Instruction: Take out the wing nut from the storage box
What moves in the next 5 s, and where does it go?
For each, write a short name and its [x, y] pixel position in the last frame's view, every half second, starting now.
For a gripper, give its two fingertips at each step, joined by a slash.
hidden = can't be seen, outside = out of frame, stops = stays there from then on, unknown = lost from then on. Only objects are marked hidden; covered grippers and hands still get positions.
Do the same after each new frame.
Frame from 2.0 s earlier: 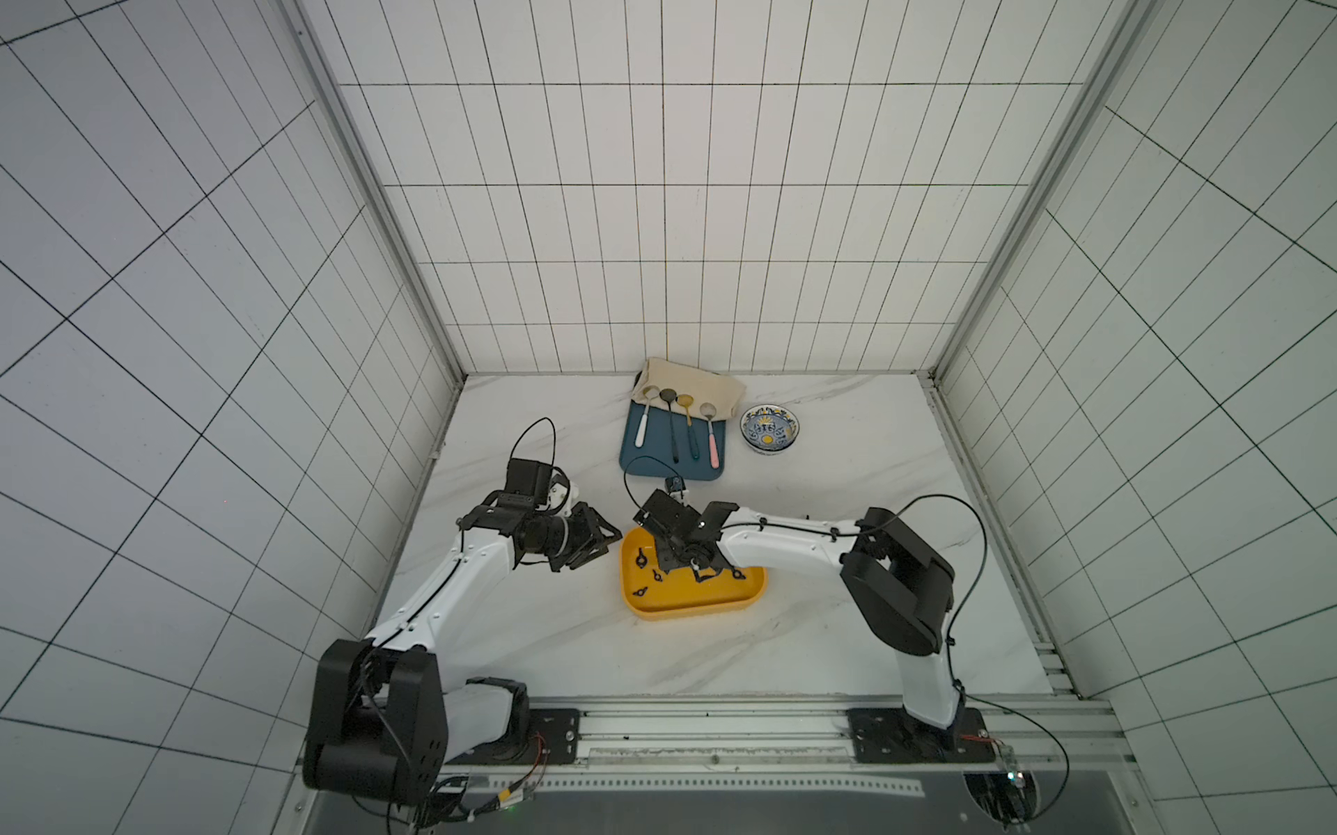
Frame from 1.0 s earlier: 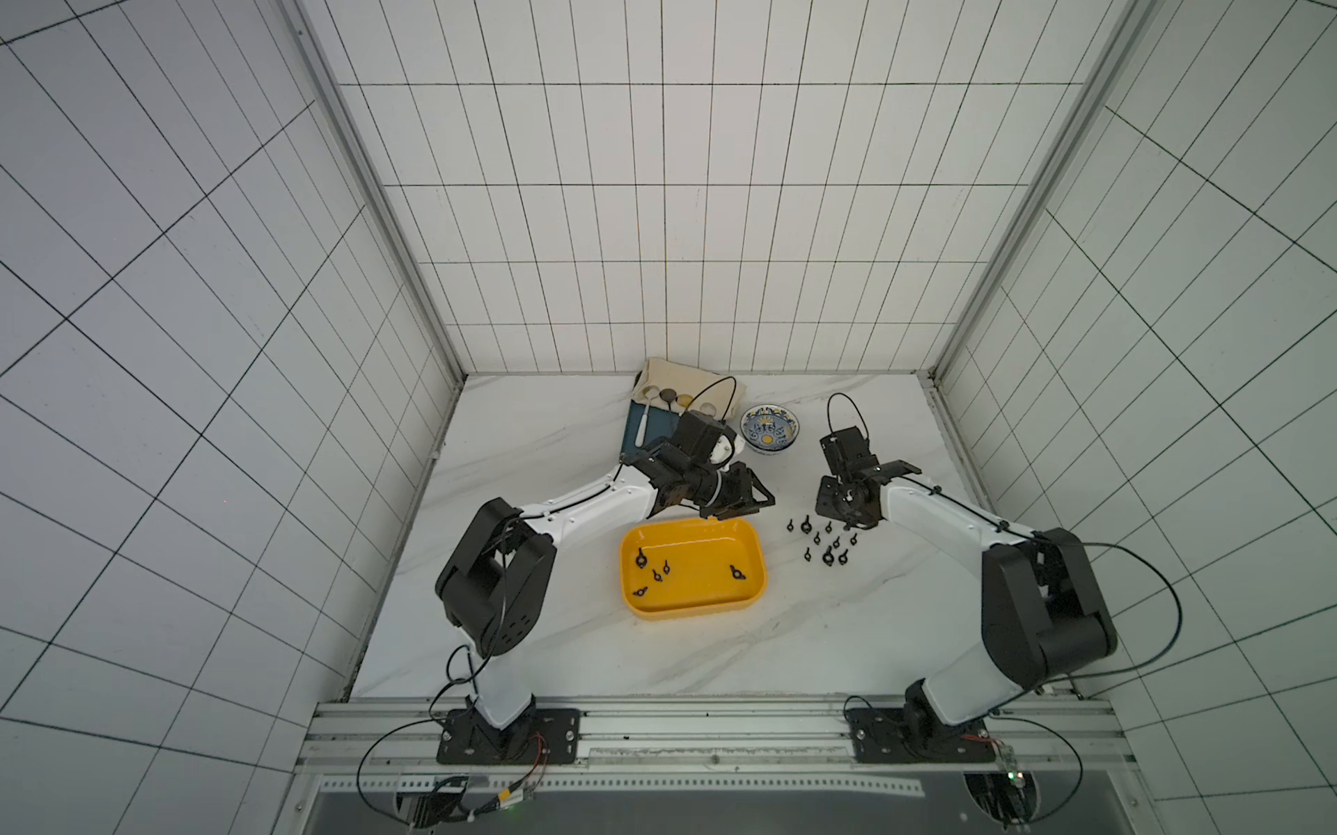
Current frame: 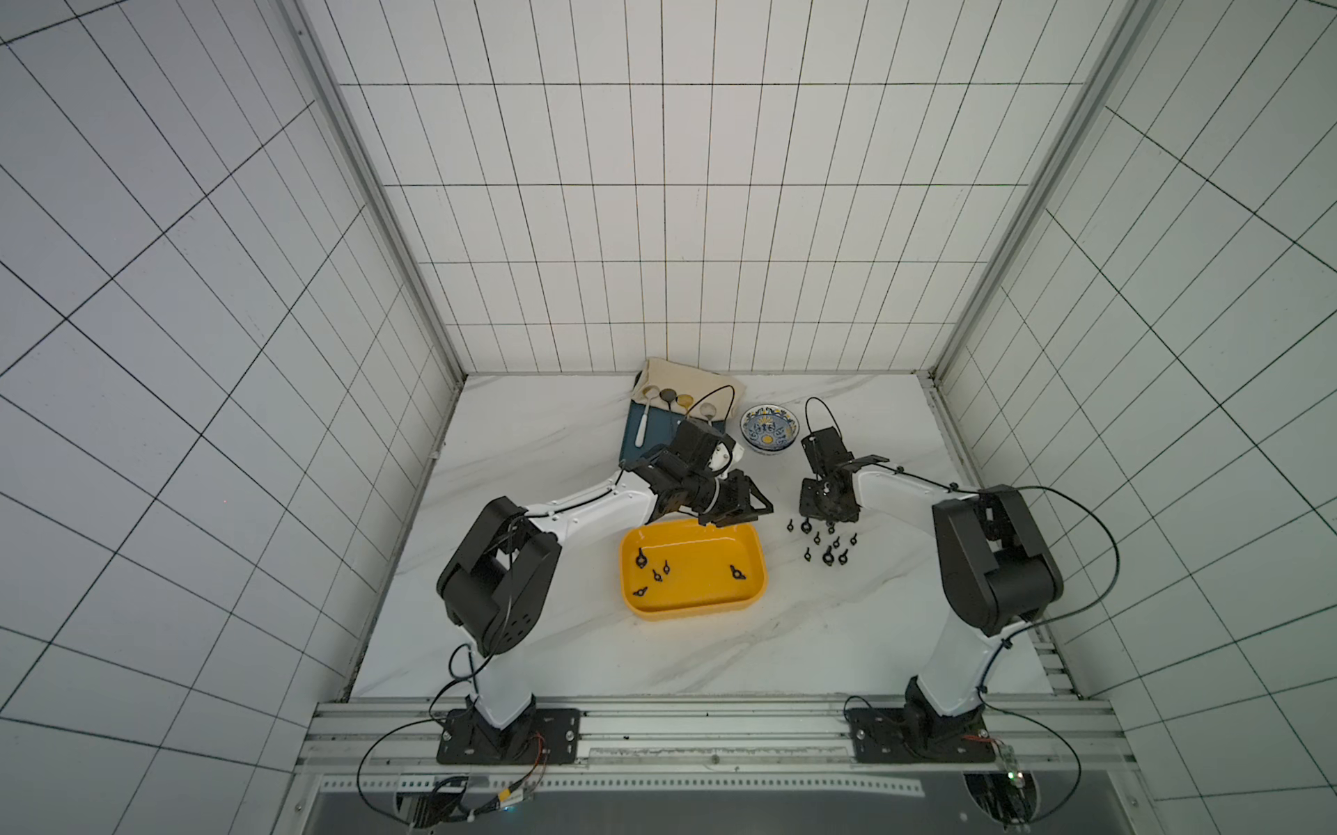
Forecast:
robot's left gripper: [758, 516]/[772, 510] [753, 522]/[767, 516] [745, 512]/[758, 506] [713, 500]/[726, 493] [609, 511]/[621, 500] [600, 528]/[611, 515] [600, 530]/[612, 517] [601, 539]/[612, 527] [609, 539]/[621, 527] [696, 529]/[710, 520] [739, 546]/[754, 538]
robot's right gripper: [821, 509]/[822, 509] [818, 509]/[825, 510] [821, 499]/[829, 500] [814, 495]/[823, 496] [710, 526]/[720, 523] [665, 554]/[677, 550] [661, 560]/[673, 557] [666, 561]/[666, 561] [670, 538]/[670, 538] [772, 520]/[773, 520] [790, 548]/[790, 548]

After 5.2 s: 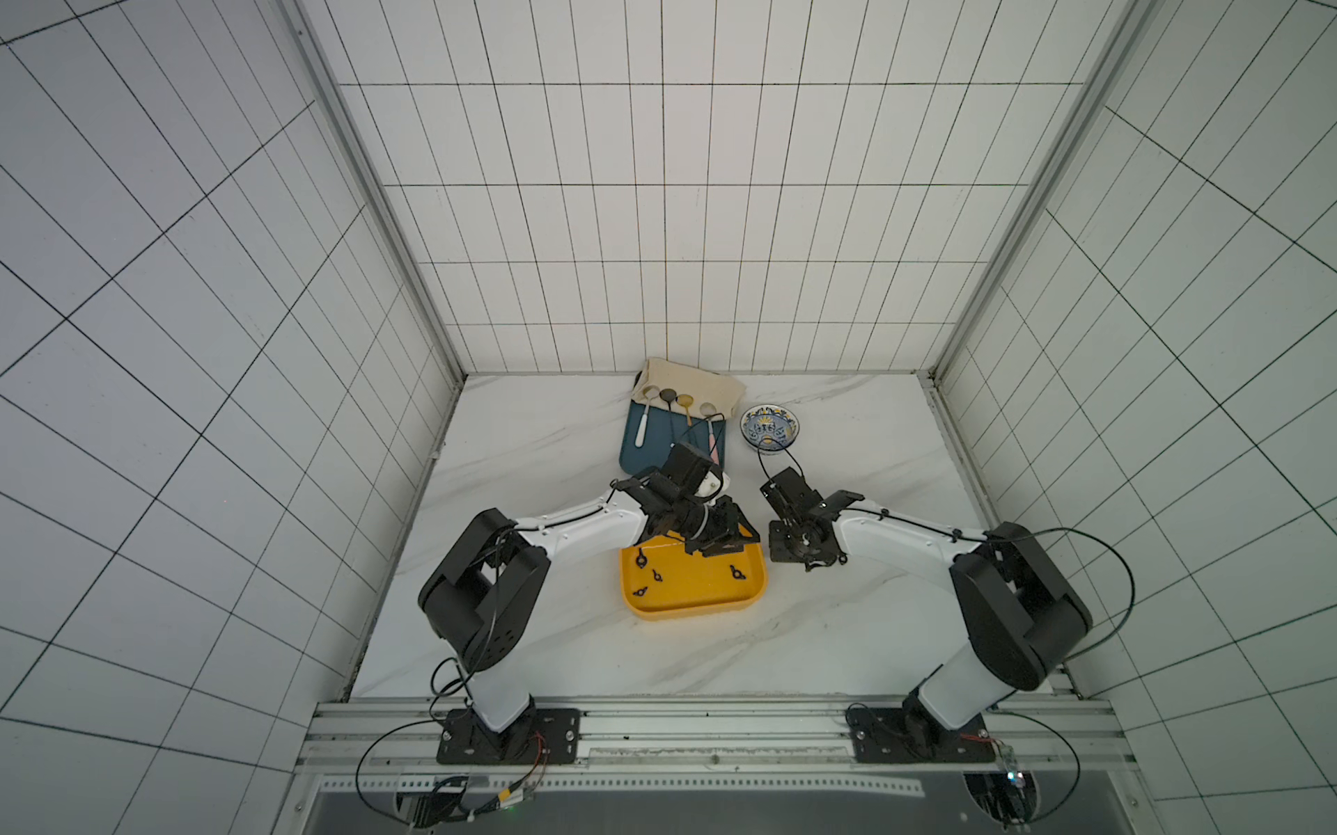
robot's left gripper: [744, 546]/[758, 539] [745, 543]/[760, 536] [720, 526]/[733, 517] [622, 509]/[632, 496] [594, 533]/[605, 519] [596, 533]/[606, 519] [596, 534]/[606, 520] [596, 535]/[606, 521] [598, 535]/[608, 521] [681, 530]/[694, 522] [746, 533]/[761, 528]
robot's right gripper: [790, 548]/[790, 548] [792, 549]/[793, 549] [793, 541]/[802, 542] [706, 535]/[717, 533] [640, 551]/[654, 548] [638, 555]/[653, 551] [631, 550]/[646, 547] [640, 549]/[644, 548] [646, 537]/[648, 536] [759, 515]/[761, 515] [847, 507]/[849, 508]

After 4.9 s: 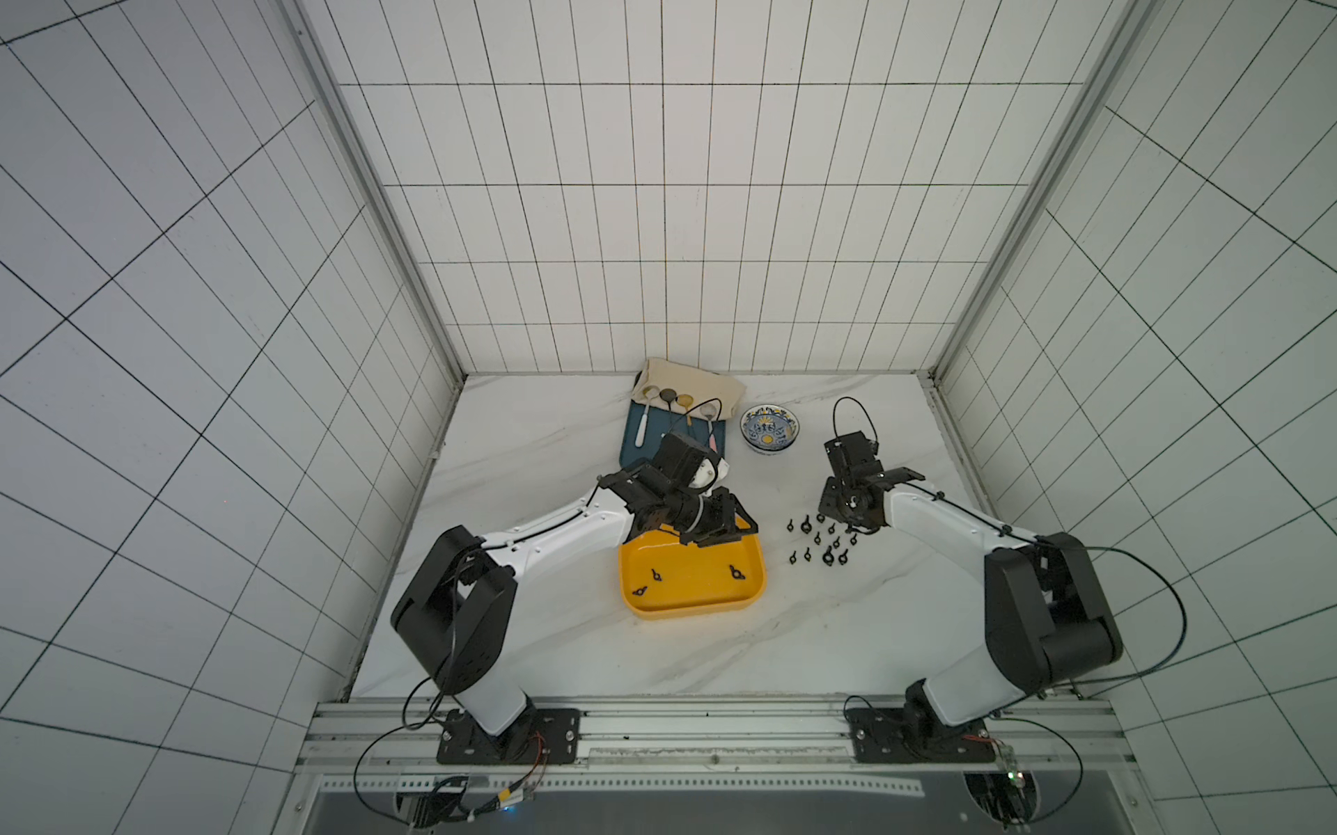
robot's left gripper: [741, 535]/[756, 529] [751, 535]/[766, 530] [751, 538]/[766, 532] [751, 538]/[766, 533] [748, 534]/[763, 528] [708, 513]/[721, 506] [664, 510]/[676, 500] [592, 518]/[602, 504] [593, 526]/[603, 511] stops
robot's right gripper: [841, 507]/[843, 508] [856, 515]/[858, 516] [849, 505]/[852, 506] [844, 505]/[851, 508] [850, 493]/[859, 497] [844, 489]/[853, 492] [821, 500]/[831, 501] [688, 526]/[699, 523] [648, 561]/[662, 556] [646, 572]/[660, 567] [650, 573]/[655, 571]

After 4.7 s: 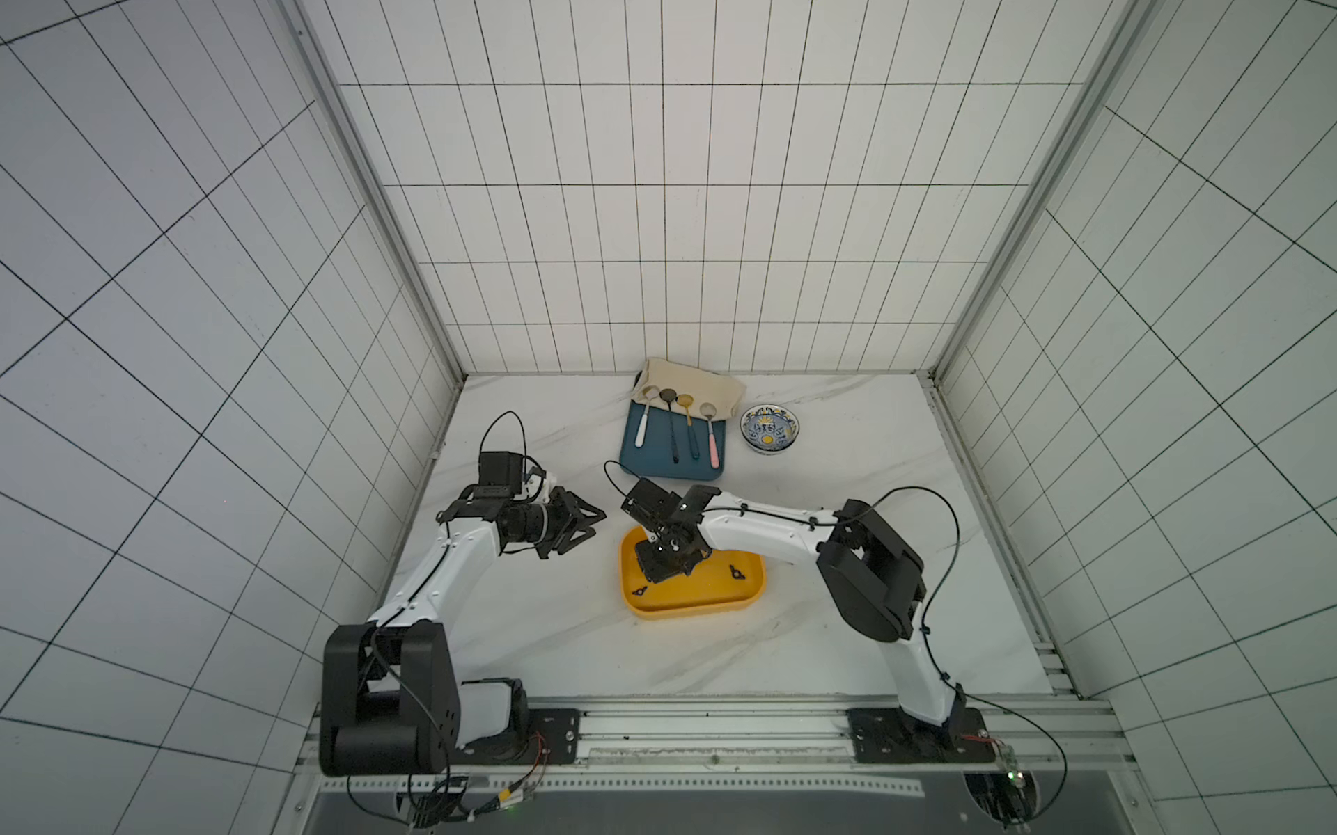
black wing nut: [658, 576] hidden hidden hidden hidden hidden [819, 593] stops
robot's left gripper: [594, 530]/[604, 516] [594, 530]/[604, 516] [605, 532]/[616, 519] [709, 529]/[723, 522] [751, 561]/[766, 555] [748, 560]/[763, 554] [703, 530]/[716, 522] [651, 521]/[662, 511] stops
robot's right gripper: [649, 575]/[660, 570] [653, 570]/[654, 569] [670, 535]/[671, 534] [786, 533]/[788, 533] [819, 583]/[820, 583] [814, 584]/[818, 585] [816, 576]/[826, 577] [734, 562]/[745, 560] [724, 567]/[737, 564] stops

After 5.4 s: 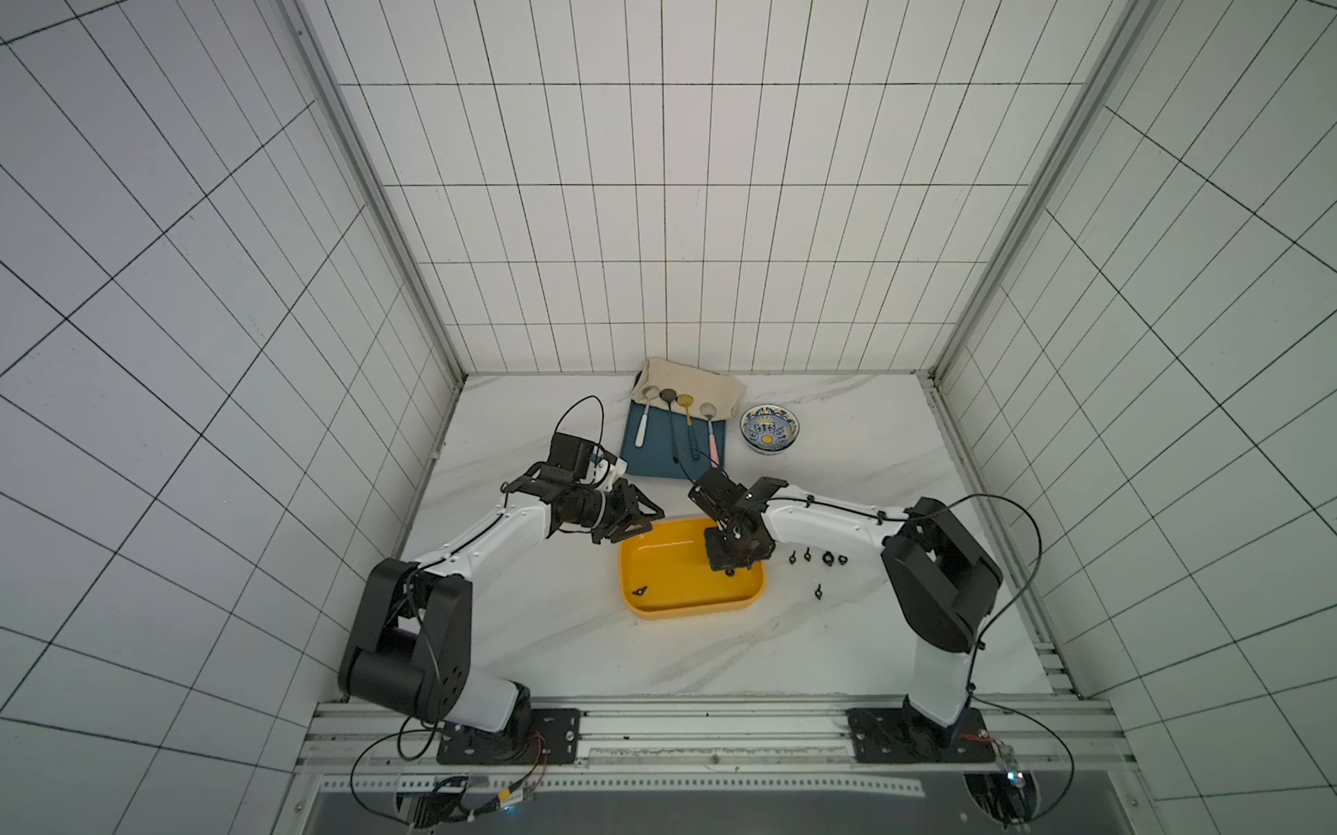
black wing nut: [729, 568] [731, 562] [731, 549] hidden hidden hidden [840, 595] stops
robot's left gripper: [651, 525]/[662, 515] [651, 526]/[662, 515] [651, 526]/[662, 516] [725, 531]/[738, 525] [784, 578]/[800, 575] [776, 576]/[792, 572] [772, 575]/[788, 571] [753, 559]/[769, 553] [605, 518]/[616, 506] [583, 562]/[593, 548] [587, 600]/[587, 600]
robot's right gripper: [728, 559]/[728, 559] [729, 553]/[730, 553] [730, 538]/[731, 538] [795, 528]/[796, 528] [848, 583]/[848, 583] [844, 586]/[845, 586] [842, 585]/[843, 585] [845, 581]/[850, 583] [722, 603]/[722, 603] [673, 624]/[673, 624] [745, 492]/[745, 492]

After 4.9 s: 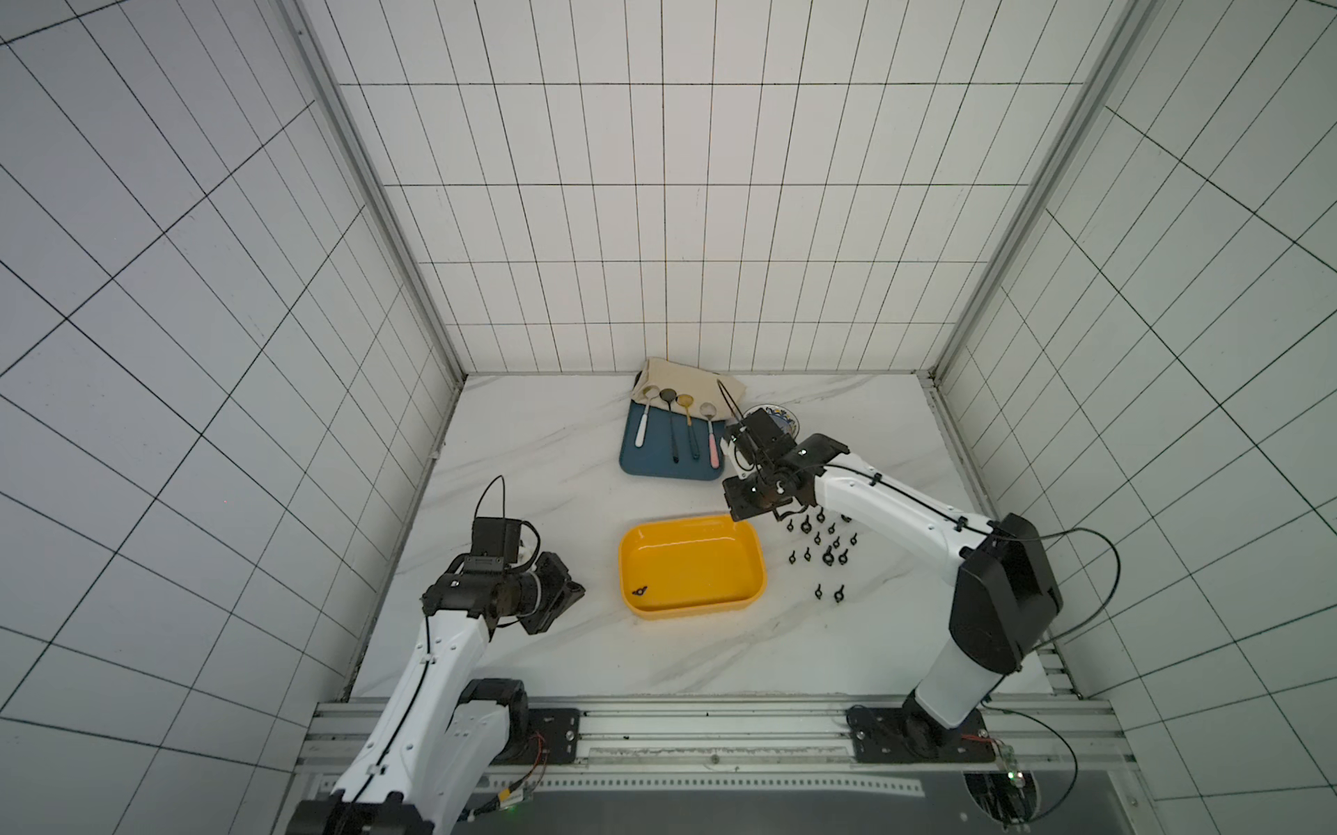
yellow storage box: [691, 566] [691, 566] [692, 566] [695, 568] [700, 578] [708, 586] stops
black wing nut: [639, 591] [639, 591] [639, 589] [640, 581] [647, 569] [662, 559] stops
robot's left gripper: [583, 591]/[583, 591] [618, 640]/[618, 640] [638, 621]/[638, 621] [630, 608]/[630, 608] [629, 586]/[629, 586] [638, 564]/[638, 564] [635, 532]/[635, 532] [596, 539]/[605, 526] [603, 546]/[612, 532] stops
robot's right gripper: [733, 505]/[733, 505] [741, 497]/[741, 497] [733, 502]/[733, 502] [739, 524]/[739, 524] [743, 549]/[744, 549] [751, 569]/[751, 569] [768, 548]/[775, 547] [692, 569]/[702, 562] [672, 564]/[682, 556] stops

